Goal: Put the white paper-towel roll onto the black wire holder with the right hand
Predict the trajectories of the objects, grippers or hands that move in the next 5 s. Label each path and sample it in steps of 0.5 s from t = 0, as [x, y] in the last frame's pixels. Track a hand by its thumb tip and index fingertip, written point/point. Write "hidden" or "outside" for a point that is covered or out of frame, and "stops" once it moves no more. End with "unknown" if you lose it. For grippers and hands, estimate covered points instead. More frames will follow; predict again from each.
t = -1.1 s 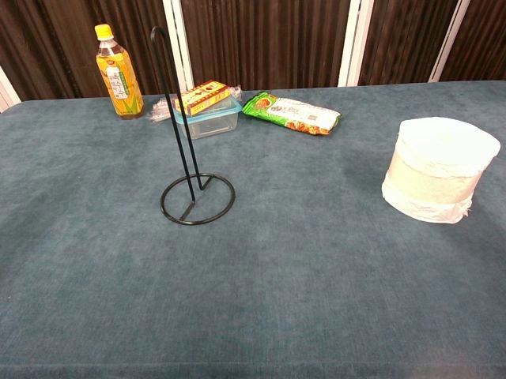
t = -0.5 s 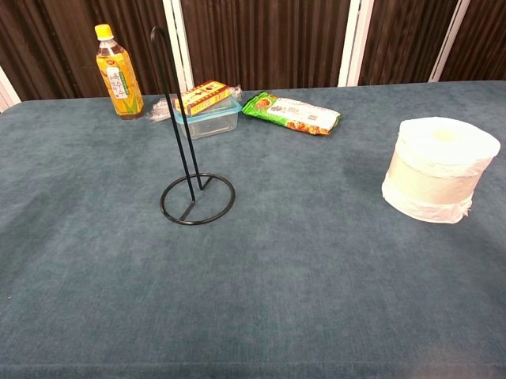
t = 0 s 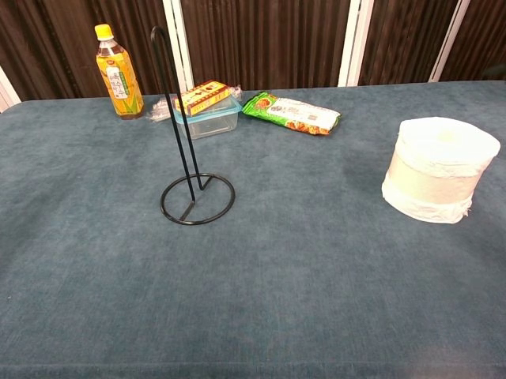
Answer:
white paper-towel roll: [437, 168] [430, 168] [418, 168] [422, 157] [418, 115] [347, 28] [208, 0] [150, 0] [149, 0] [156, 21] [168, 60]
right robot hand: outside [458, 173]/[436, 103] [435, 179]/[416, 116] [437, 168]/[426, 107] [434, 124]/[432, 65] [399, 32]/[403, 0] outside [144, 0]/[166, 0] [147, 0]/[168, 0] [153, 14]/[174, 0] [167, 52]/[186, 18]

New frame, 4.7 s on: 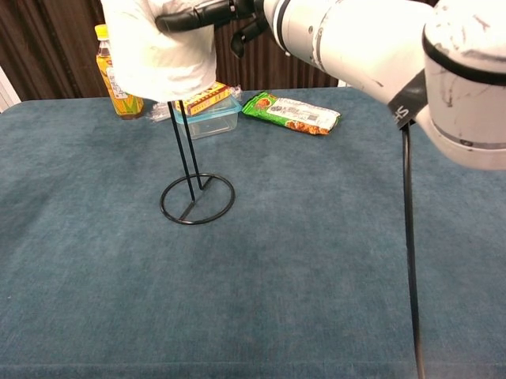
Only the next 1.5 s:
white paper-towel roll: [159, 36] [174, 76] [191, 167] [190, 167]
right robot hand: [157, 24]/[177, 0] [173, 70]/[192, 29] [240, 67]/[258, 0] [468, 60]/[502, 0]

